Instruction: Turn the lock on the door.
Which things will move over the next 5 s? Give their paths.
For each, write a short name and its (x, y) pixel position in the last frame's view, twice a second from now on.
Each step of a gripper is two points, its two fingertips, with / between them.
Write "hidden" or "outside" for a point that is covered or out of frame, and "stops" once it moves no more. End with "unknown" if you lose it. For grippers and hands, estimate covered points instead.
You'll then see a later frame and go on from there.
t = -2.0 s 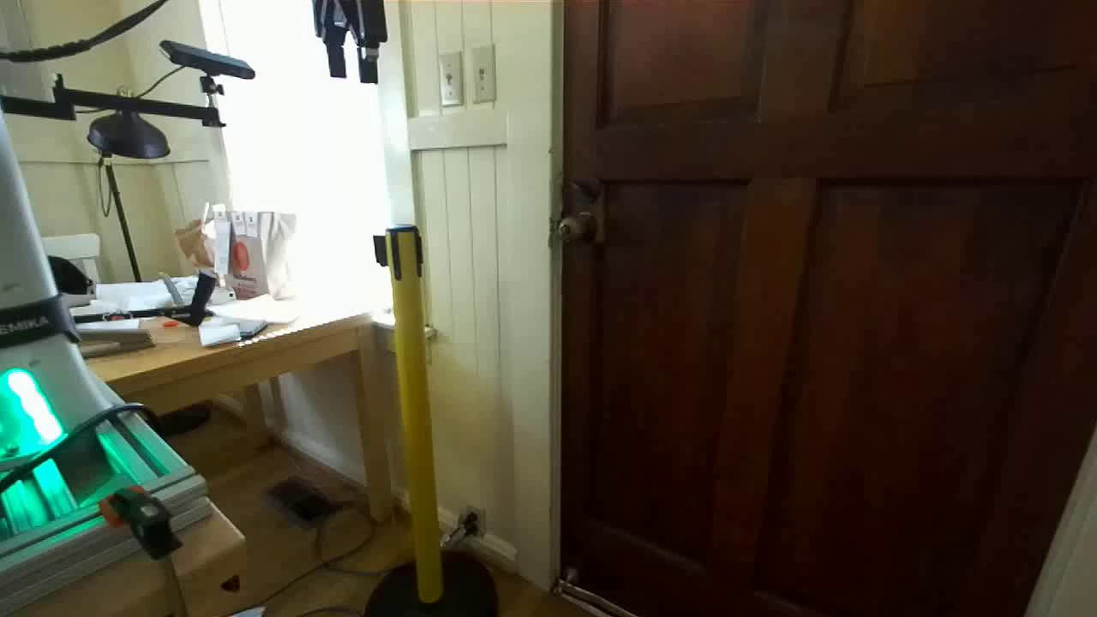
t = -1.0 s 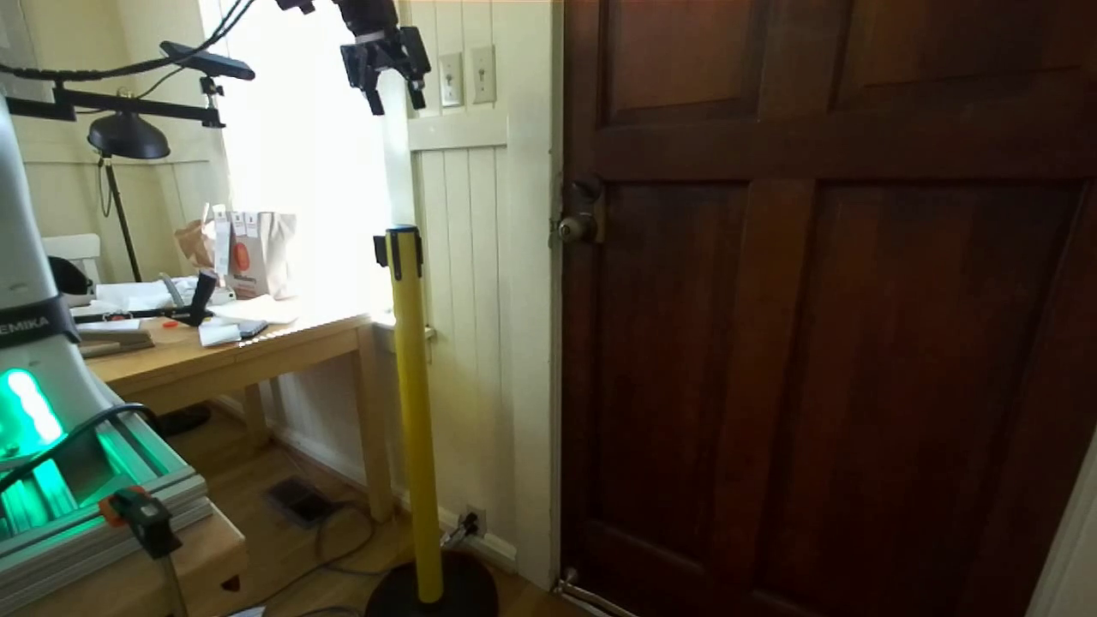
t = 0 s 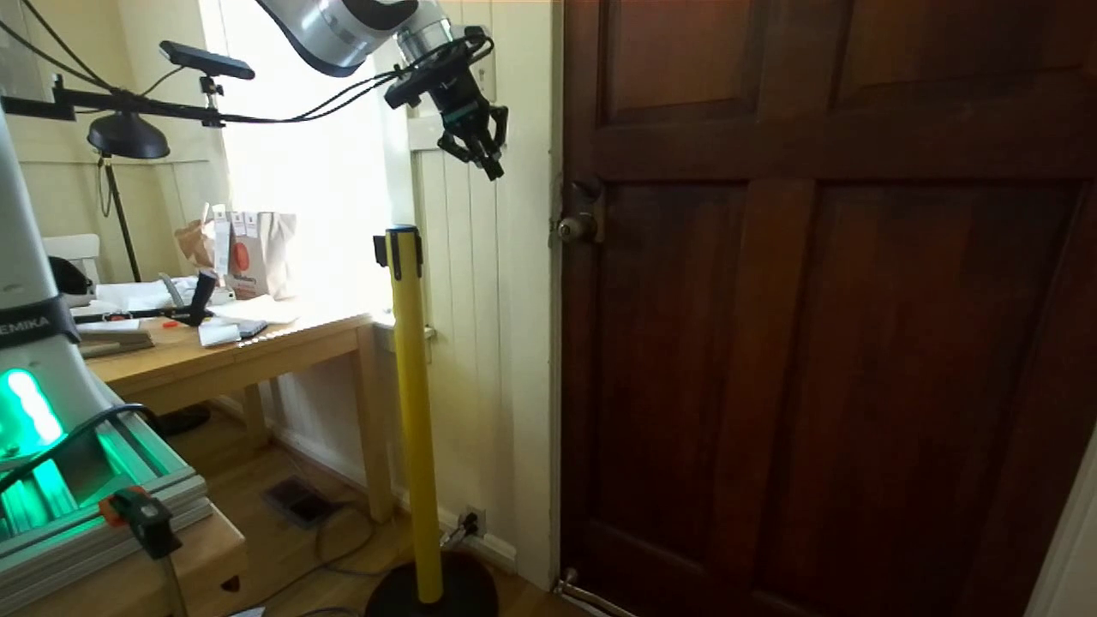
gripper: (503, 175)/(496, 179) (518, 177)/(518, 178) (555, 141)/(554, 142) (544, 182)/(544, 183) (547, 191)/(547, 191) (558, 199)/(558, 199) (571, 194)/(571, 194) (572, 194)/(571, 194) (574, 189)/(574, 189) (575, 186)/(574, 187) (585, 179)/(585, 179)

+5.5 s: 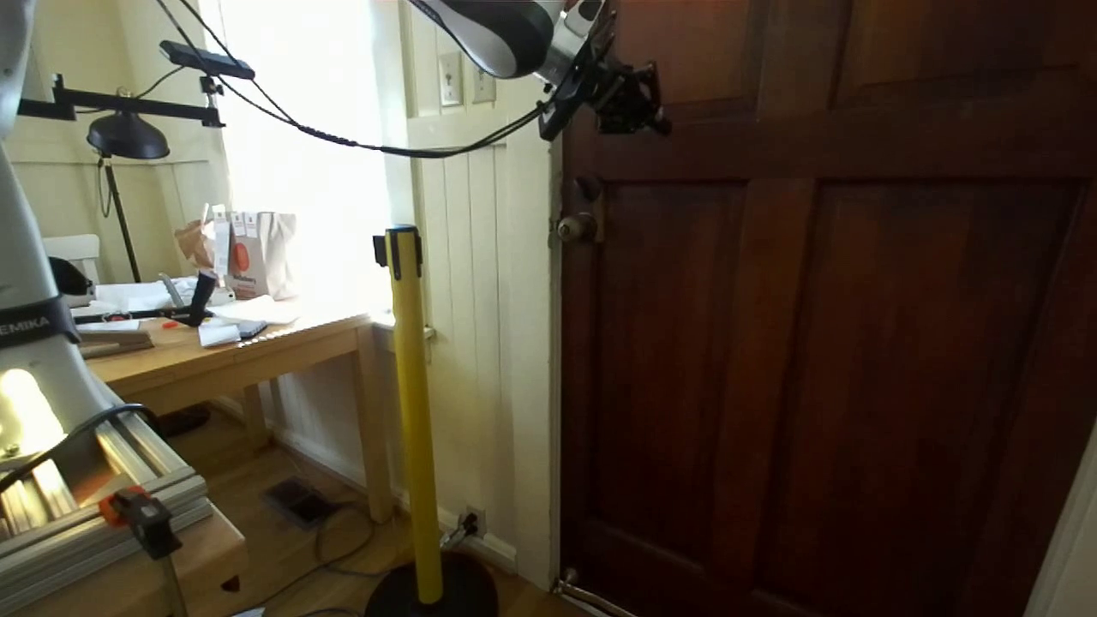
gripper: (669, 133)/(668, 133) (585, 202)/(584, 202) (543, 202)/(543, 202) (537, 171)/(536, 171) (538, 169)/(537, 169) (550, 181)/(550, 181) (563, 186)/(563, 186) (572, 188)/(572, 189) (573, 187)/(573, 187) (583, 177)/(583, 177) (603, 170)/(603, 170)

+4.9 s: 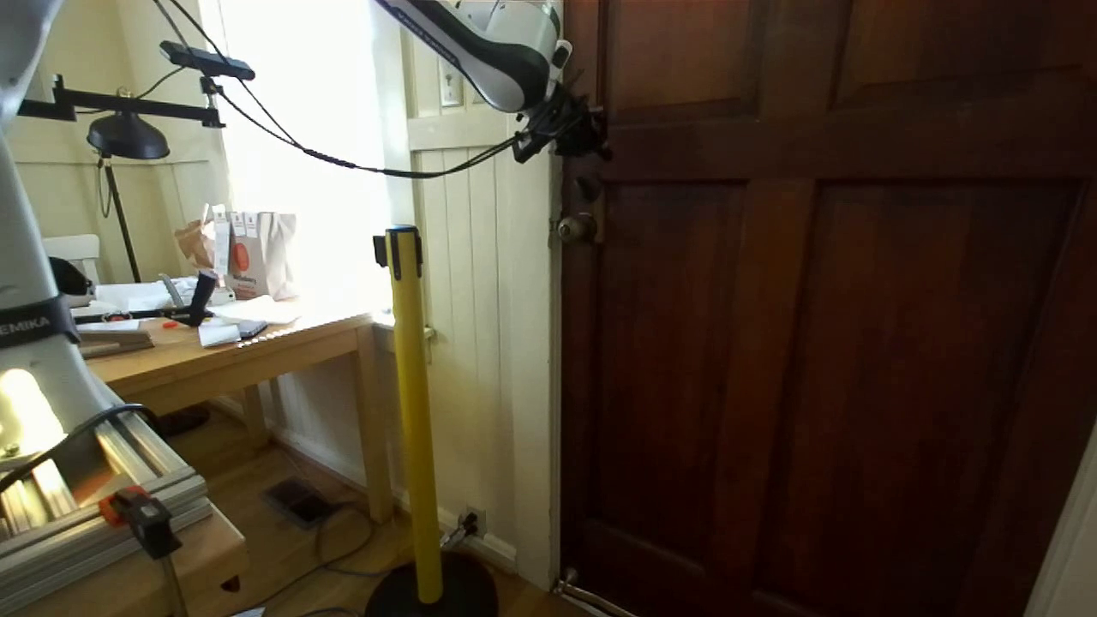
gripper: (609, 158)/(609, 159) (562, 206)/(561, 206) (549, 194)/(548, 194) (562, 190)/(562, 190) (572, 179)/(572, 179) (571, 187)/(571, 187) (574, 182)/(574, 183) (576, 182)/(575, 182) (606, 179)/(605, 180) (594, 212)/(594, 212) (521, 244)/(501, 244)

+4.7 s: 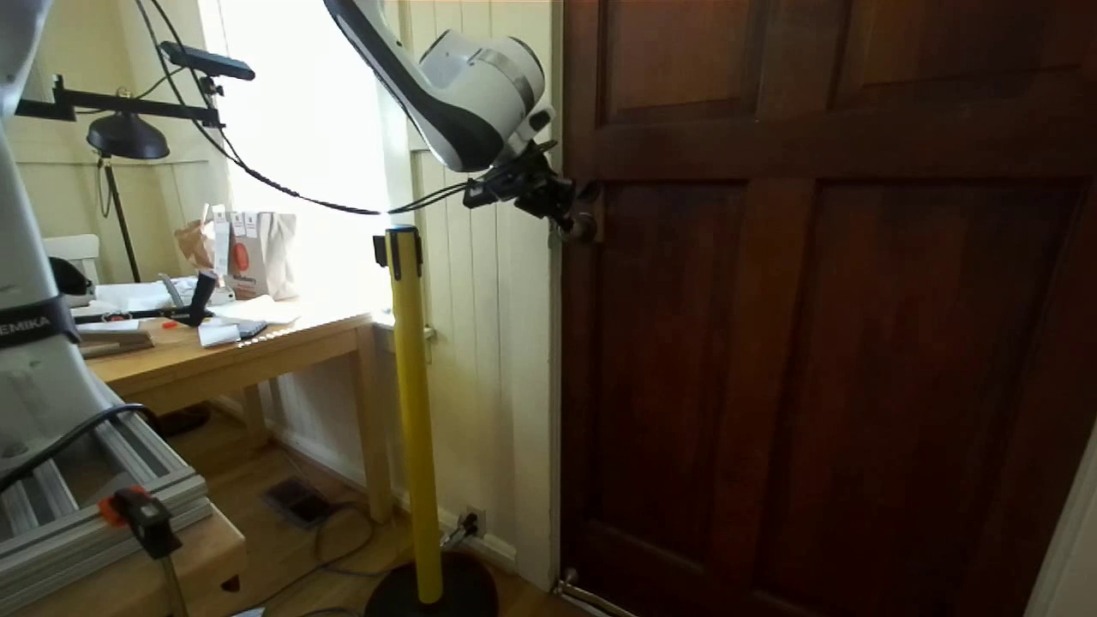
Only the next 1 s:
gripper: (571, 228)/(569, 229) (501, 234)/(472, 233) (480, 151)/(432, 154)

